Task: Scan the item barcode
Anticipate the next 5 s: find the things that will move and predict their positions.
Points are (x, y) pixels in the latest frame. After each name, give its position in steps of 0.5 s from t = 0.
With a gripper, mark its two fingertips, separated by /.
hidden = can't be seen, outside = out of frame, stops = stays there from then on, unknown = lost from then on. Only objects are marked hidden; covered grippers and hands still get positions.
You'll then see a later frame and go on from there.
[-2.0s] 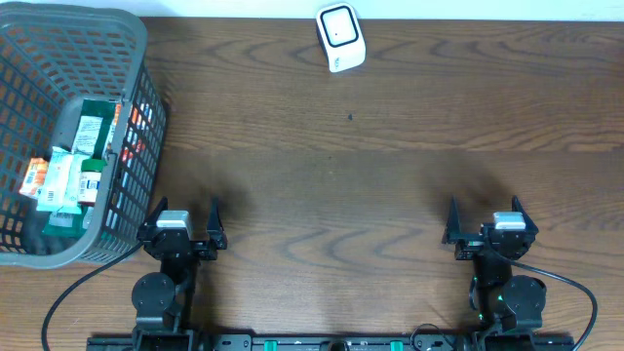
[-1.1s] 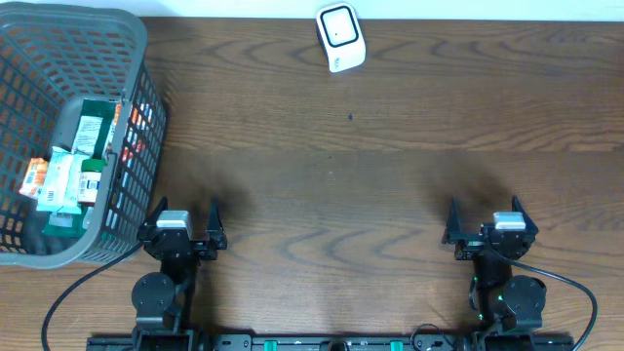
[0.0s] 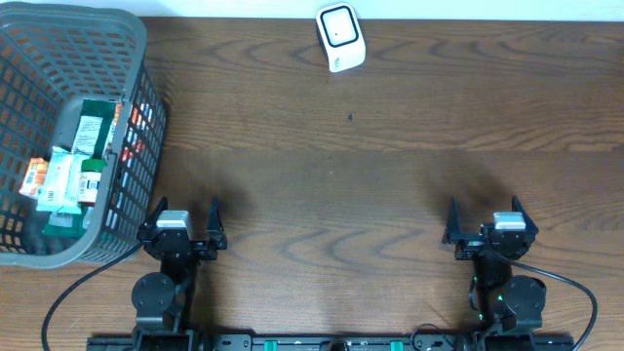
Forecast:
robot's left gripper: (166, 201)/(211, 199) (166, 201)/(211, 199) (166, 201)/(211, 199) (166, 201)/(211, 199) (166, 201)/(211, 199) (166, 201)/(211, 199) (190, 201)/(228, 202) (173, 183)/(218, 182) (78, 69)/(145, 54) (39, 103)/(99, 85) (12, 156)/(69, 125)

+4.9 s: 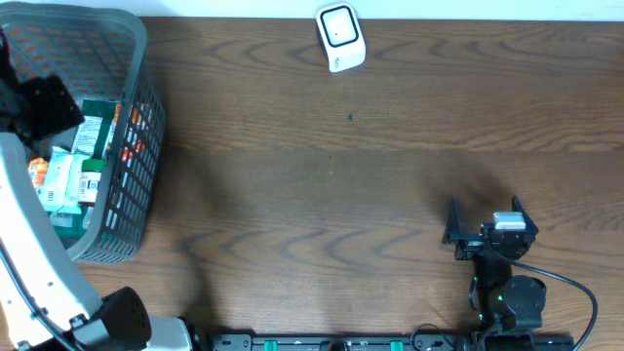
white jar with green lid: (91, 181) (91, 181) (91, 181) (91, 181) (91, 181) (91, 181) (88, 180) (77, 169) (26, 114) (111, 124) (263, 168)
robot's left gripper: (10, 146)/(65, 118) (37, 171)/(89, 142) (47, 181)/(95, 152) (65, 191)/(110, 165) (76, 197)/(120, 173) (81, 194)/(118, 174) (84, 201)/(124, 178) (84, 192)/(112, 175) (0, 126)/(36, 98) (91, 134)/(131, 115) (246, 167)/(282, 163)

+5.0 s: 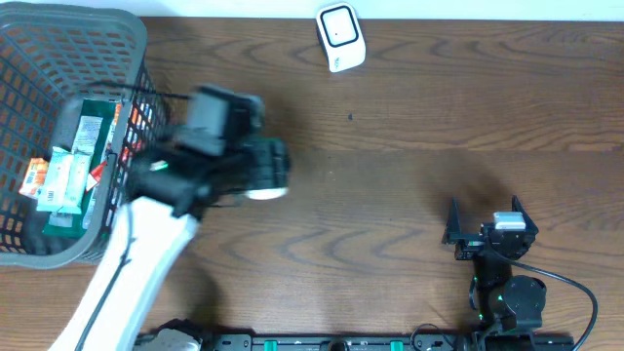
white jar with green lid: (263, 168) (327, 197) (355, 207) stops
robot's left gripper: (246, 167)/(282, 163) (331, 201)/(363, 206) (337, 204)/(371, 209) (335, 203)/(377, 210) (335, 192)/(379, 200) (269, 130)/(321, 134) (26, 122)/(80, 82) (18, 161)/(61, 124) (52, 176)/(94, 150) (65, 182)/(105, 160) (66, 184)/(95, 166)

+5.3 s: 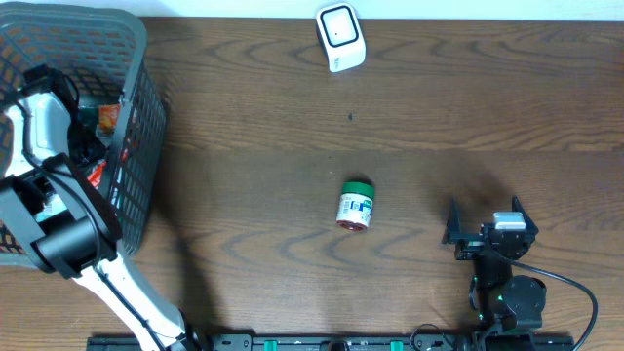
light teal wipes pack: (59, 181) hidden hidden (143, 139) (280, 182) (303, 197) (302, 199) (302, 199) (303, 200) (305, 200) (309, 200)
robot's left gripper: (75, 179)/(81, 175) (20, 140)/(22, 139) (29, 117)/(31, 115) (181, 140)/(183, 139) (296, 173)/(298, 173) (306, 182)/(330, 182) (281, 163)/(286, 163) (265, 188)/(266, 188) (272, 200)/(274, 200) (280, 194)/(282, 194) (281, 206)/(285, 206)

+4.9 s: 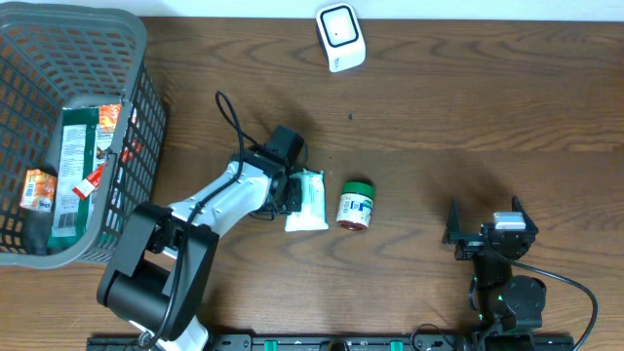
light teal wipes pack: (306, 201) (322, 198) stops
large green and white pouch: (85, 177) (85, 177) (85, 177) (85, 177) (85, 177) (85, 177) (85, 177) (85, 177) (85, 177) (81, 170) (79, 166)
red stick sachet: (107, 171) (107, 171) (107, 171) (107, 171) (107, 171) (107, 171) (103, 171) (100, 171) (99, 169) (97, 162) (94, 158)
robot's left gripper: (279, 206)/(283, 205) (298, 199)/(302, 199) (287, 200)/(301, 200) (171, 104)/(216, 91) (28, 149)/(64, 114) (58, 180)/(96, 150) (91, 184)/(130, 161) (94, 183)/(124, 168) (91, 181)/(123, 165) (86, 171)/(117, 155) (97, 159)/(99, 158)

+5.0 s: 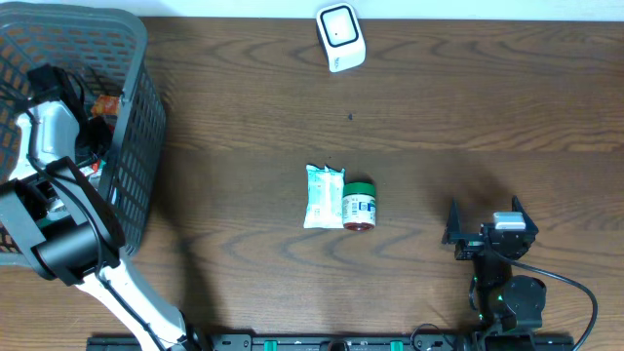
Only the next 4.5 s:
large green and white pouch: (79, 166) (51, 134) (67, 113) (164, 136) (288, 174) (294, 194) (279, 200) stops
red stick sachet: (94, 158) (50, 119) (67, 113) (175, 141) (303, 164) (307, 179) (296, 186) (296, 186) (295, 188) (290, 194)
small orange packet: (111, 107) (122, 130) (129, 145) stops
robot's left gripper: (97, 159)/(99, 158) (44, 128)/(47, 126) (44, 114)/(48, 111) (185, 140)/(189, 139) (285, 169)/(289, 169) (298, 182)/(301, 182) (280, 186)/(311, 183) (286, 167)/(319, 164) (299, 163)/(301, 163) (296, 180)/(299, 180)

